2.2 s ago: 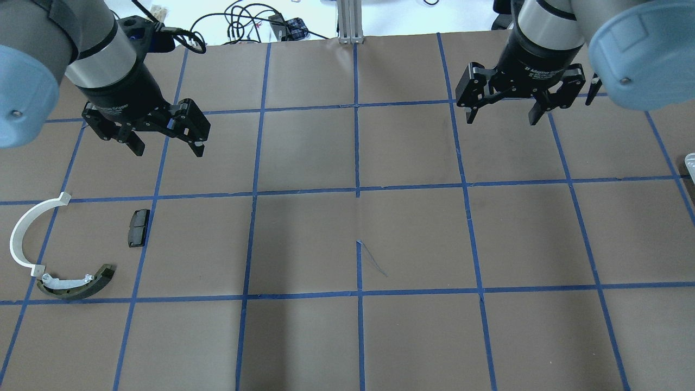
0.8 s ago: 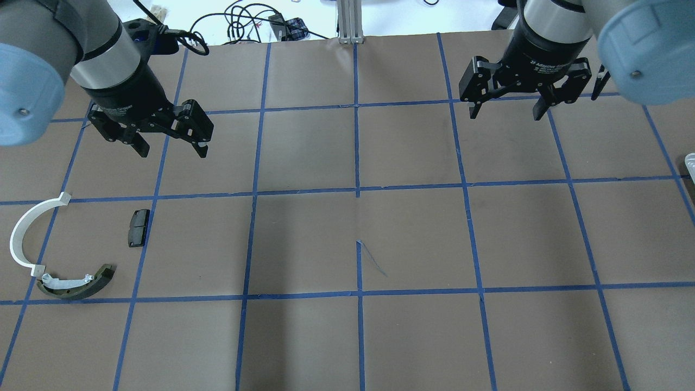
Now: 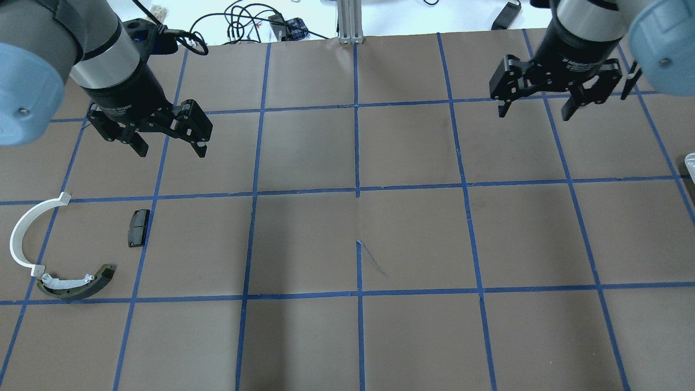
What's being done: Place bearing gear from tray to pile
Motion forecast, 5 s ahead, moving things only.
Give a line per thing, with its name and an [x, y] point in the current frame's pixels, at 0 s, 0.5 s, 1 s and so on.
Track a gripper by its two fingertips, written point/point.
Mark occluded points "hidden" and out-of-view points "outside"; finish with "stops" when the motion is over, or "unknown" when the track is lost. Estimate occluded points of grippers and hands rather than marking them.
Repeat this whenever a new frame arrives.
robot's right gripper: [504, 113]/[563, 116] [627, 109]/[684, 107] outside outside outside outside outside outside outside outside outside

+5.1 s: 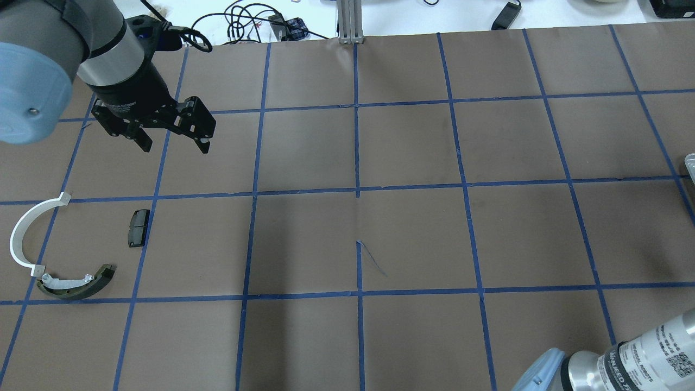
small black bearing gear: hidden hidden [660, 185] [538, 174] [433, 174] hidden [324, 209] stops
robot's left gripper: [152, 148]/[205, 149] [150, 147]/[204, 148] [151, 147]/[203, 149] [151, 147]/[203, 149] [151, 148]/[203, 150] [153, 148]/[204, 150] [156, 150]/[207, 151] [192, 159]/[241, 161] [265, 174]/[309, 178] [296, 185]/[336, 189] [301, 198]/[339, 202]
robot's right gripper: outside outside [662, 183]/[666, 176] [540, 162]/[548, 156] [415, 178]/[425, 175] [329, 203]/[340, 202] [321, 194]/[351, 193] [383, 147]/[423, 150] [492, 118]/[533, 125] [615, 131]/[662, 133] outside

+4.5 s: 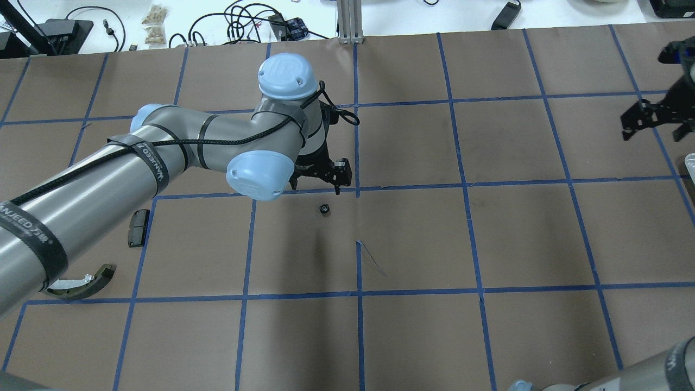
small black bearing gear: [324, 209] [324, 209] [324, 209] [324, 209] [324, 209] [307, 194] [235, 188] [147, 185] [86, 193] [92, 216] [97, 224]
small black bearing gear: hidden hidden hidden hidden hidden hidden hidden hidden [646, 166] [519, 161] [434, 165]
robot's left gripper: [297, 186]/[336, 190] [301, 199]/[339, 204] [302, 208]/[336, 213] [309, 210]/[331, 213] [316, 212]/[325, 214] [308, 200]/[317, 200] [233, 159]/[242, 159] [131, 159]/[139, 159] [80, 196]/[88, 196] [95, 223]/[102, 223] [90, 227]/[106, 225]
robot's right gripper: [625, 134]/[673, 135] outside outside outside outside outside outside outside [648, 162]/[658, 161] [515, 155]/[525, 155] [391, 178]/[401, 179]

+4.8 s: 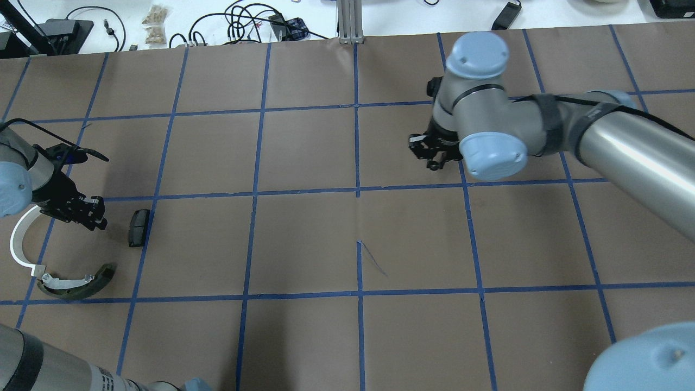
small black bearing gear: [434, 165] hidden hidden [331, 220] [331, 220] [331, 220] [331, 220] [331, 220] [331, 220] [290, 195] [248, 170]
robot's left gripper: [95, 227]/[105, 227] [73, 218]/[105, 216] [81, 182]/[117, 184] [128, 163]/[164, 167] [198, 160]/[236, 163] [263, 171]/[302, 176] [304, 197]/[342, 201] [312, 215]/[348, 218] [316, 220]/[346, 222] [325, 218]/[335, 218] [278, 178]/[288, 178]
robot's right gripper: [430, 164]/[440, 165] [343, 207]/[353, 208] [330, 214]/[341, 216] [340, 184]/[377, 189] [406, 149]/[451, 150] [445, 131]/[497, 127] [454, 121]/[509, 117] [466, 112]/[526, 108] [465, 114]/[525, 111] [471, 118]/[530, 115] [472, 115]/[531, 113]

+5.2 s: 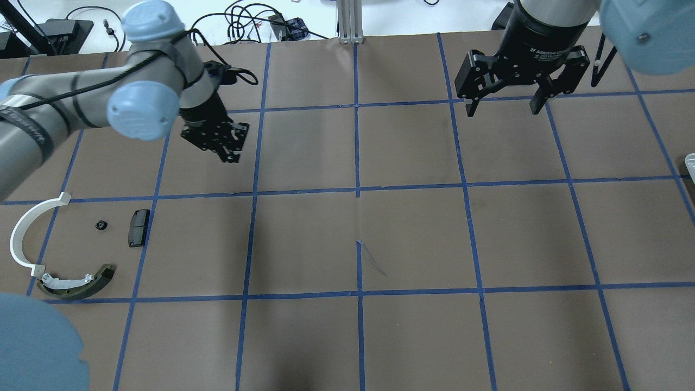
small black bearing gear: [229, 159] [116, 182] [68, 212] [74, 216] [80, 221] stops
robot's left gripper: [230, 161]/[240, 161] [108, 186]/[116, 186] [67, 215]/[76, 214] [73, 220]/[82, 219] [78, 220]/[85, 219] [74, 221]/[89, 219] [56, 199]/[89, 197] [84, 162]/[124, 161] [153, 141]/[196, 146] [187, 144]/[232, 155] [174, 152]/[222, 164]
robot's right gripper: [471, 112]/[531, 110] [471, 109]/[530, 107] [470, 108]/[529, 106] [469, 109]/[528, 108] [469, 110]/[529, 109] [467, 110]/[526, 109] [464, 111]/[523, 110] [464, 111]/[522, 110] [463, 111]/[522, 110] [459, 111]/[516, 111] [458, 111]/[516, 111]

